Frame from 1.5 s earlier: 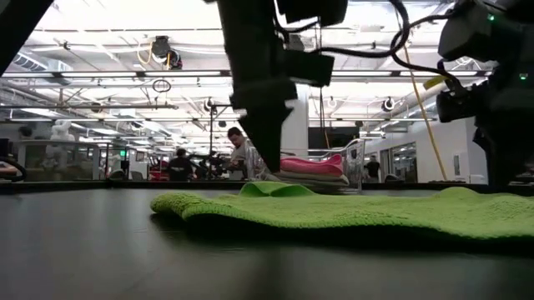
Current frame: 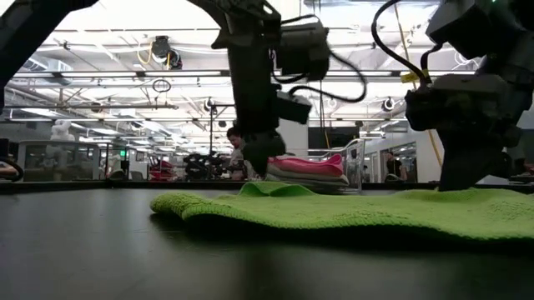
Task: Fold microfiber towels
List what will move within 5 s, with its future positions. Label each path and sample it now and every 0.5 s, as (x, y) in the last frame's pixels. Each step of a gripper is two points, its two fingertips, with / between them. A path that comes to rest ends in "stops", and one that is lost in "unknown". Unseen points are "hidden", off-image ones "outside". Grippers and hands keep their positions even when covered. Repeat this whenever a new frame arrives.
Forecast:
green microfiber towel: (380, 212) (386, 210) (392, 208) (389, 212) (374, 217) (355, 221) (352, 222) stops
robot's left gripper: (264, 165)/(266, 172) (267, 171)/(270, 176) (287, 174)/(290, 177) (263, 216)/(269, 221) (209, 235)/(217, 239) (240, 189)/(251, 188) (255, 182)/(264, 184) (246, 181)/(252, 185) (244, 177)/(249, 182) (224, 178)/(225, 184) (236, 180)/(234, 188)
robot's right gripper: (443, 197)/(443, 197) (477, 188)/(477, 188) (444, 162)/(444, 162) (439, 157)/(439, 157) (416, 128)/(416, 128) (459, 150)/(459, 150) (451, 208)/(451, 208) (455, 207)/(455, 207) (437, 135)/(437, 135) (435, 149)/(435, 149) (434, 149)/(434, 149)

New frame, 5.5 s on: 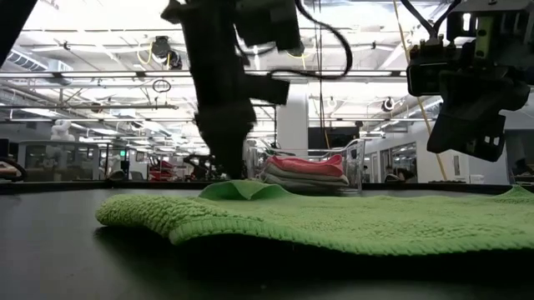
green microfiber towel: (350, 220) (350, 220) (351, 220) (352, 221) (352, 221) (356, 218) (350, 213) (338, 209) stops
robot's left gripper: (238, 175)/(239, 181) (263, 128)/(265, 124) (255, 179)/(256, 182) (229, 162)/(231, 169) (267, 171)/(269, 173) (243, 205)/(247, 208) (218, 209)/(221, 214) (227, 191)/(232, 196) (214, 176)/(216, 182) (208, 177)/(212, 183) (212, 182)/(220, 185)
robot's right gripper: (433, 147)/(433, 147) (434, 148)/(434, 148) (433, 148)/(433, 148) (432, 147)/(432, 147) (479, 162)/(479, 162) (486, 202)/(486, 202) (443, 197)/(443, 197) (434, 175)/(434, 175) (450, 161)/(450, 161) (466, 179)/(466, 179) (455, 159)/(456, 162)

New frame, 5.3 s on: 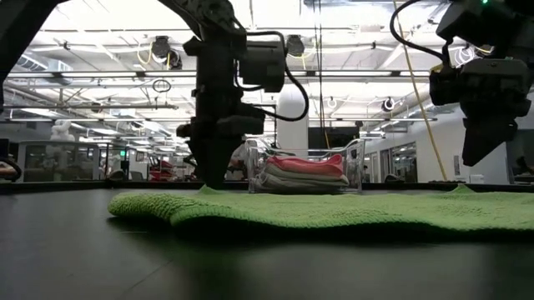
robot's left gripper: (210, 184)/(217, 185) (201, 184)/(208, 185) (207, 185)/(212, 185) (204, 185)/(210, 184) (214, 185)/(220, 185) (217, 185)/(224, 184) (215, 178)/(223, 172) (202, 169)/(209, 163) (218, 161)/(223, 159) (216, 167)/(223, 166) (211, 187)/(219, 186)
robot's right gripper: (466, 156)/(467, 161) (473, 162)/(474, 166) (469, 170)/(471, 173) (467, 170)/(468, 174) (450, 170)/(450, 171) (461, 171)/(461, 174) (473, 182)/(474, 187) (472, 181)/(472, 186) (459, 175)/(461, 182) stops

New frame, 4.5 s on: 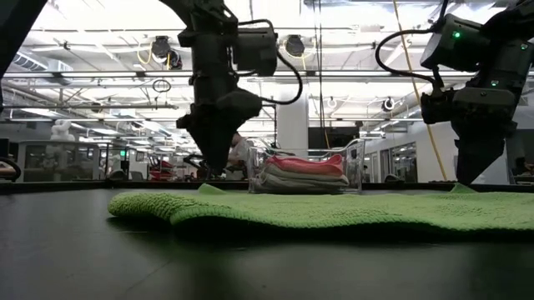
green microfiber towel: (338, 209) (338, 209) (338, 209) (337, 209) (336, 210) (335, 206) (333, 194) (328, 179) (334, 168) (333, 160) (323, 171)
robot's left gripper: (216, 167)/(223, 166) (211, 187)/(219, 186) (209, 192)/(216, 191) (212, 192)/(220, 190) (219, 191)/(220, 190) (217, 182)/(217, 182) (208, 164)/(208, 164) (205, 126)/(205, 126) (188, 115)/(188, 115) (143, 93)/(144, 93) (103, 118)/(103, 118)
robot's right gripper: (459, 175)/(461, 182) (459, 175)/(461, 182) (470, 180)/(472, 185) (468, 203)/(473, 208) (456, 200)/(457, 201) (447, 187)/(447, 187) (437, 145)/(437, 145) (460, 127)/(460, 127) (508, 96)/(508, 96) outside outside

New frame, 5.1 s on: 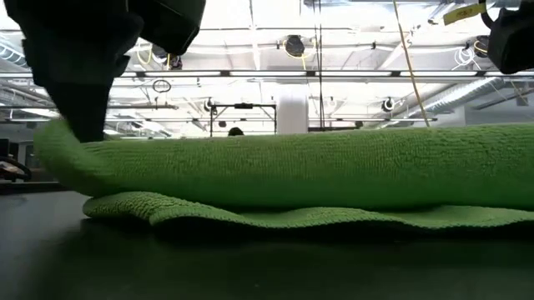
green microfiber towel: (321, 173) (309, 198) (321, 203) stops
robot's left gripper: (85, 136)/(85, 135) (67, 138)/(67, 124) (135, 129)/(143, 112) (195, 132)/(205, 124) (298, 116)/(309, 104) (297, 141)/(307, 127) (244, 207)/(250, 207) (260, 206)/(267, 203) stops
robot's right gripper: outside outside outside outside/(531, 148) (386, 122)/(386, 122) (353, 201)/(353, 201) (329, 208)/(329, 208) (339, 212)/(339, 212) (408, 159)/(408, 159) (454, 162)/(454, 162) (488, 206)/(488, 206)

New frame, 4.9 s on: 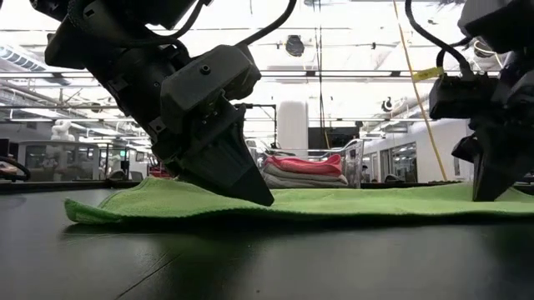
green microfiber towel: (321, 201) (321, 200) (321, 200) (321, 200) (321, 201) (323, 200) (337, 199) (360, 190) (369, 185) (370, 178) (361, 174)
robot's left gripper: (258, 207)/(266, 204) (258, 207)/(265, 205) (259, 206)/(266, 204) (261, 204)/(269, 201) (262, 203)/(270, 200) (269, 158)/(276, 151) (205, 184)/(206, 183) (208, 182)/(210, 180) (210, 179)/(212, 175) (195, 203)/(193, 203) (270, 212)/(276, 211)
robot's right gripper: (483, 202)/(483, 202) (474, 173)/(474, 173) (498, 156)/(496, 159) (471, 184)/(468, 191) (486, 206)/(485, 211) (488, 205)/(488, 205) (496, 198)/(496, 198) (440, 137)/(440, 137) (425, 129)/(425, 129) (410, 121)/(410, 121) (361, 72)/(361, 72)

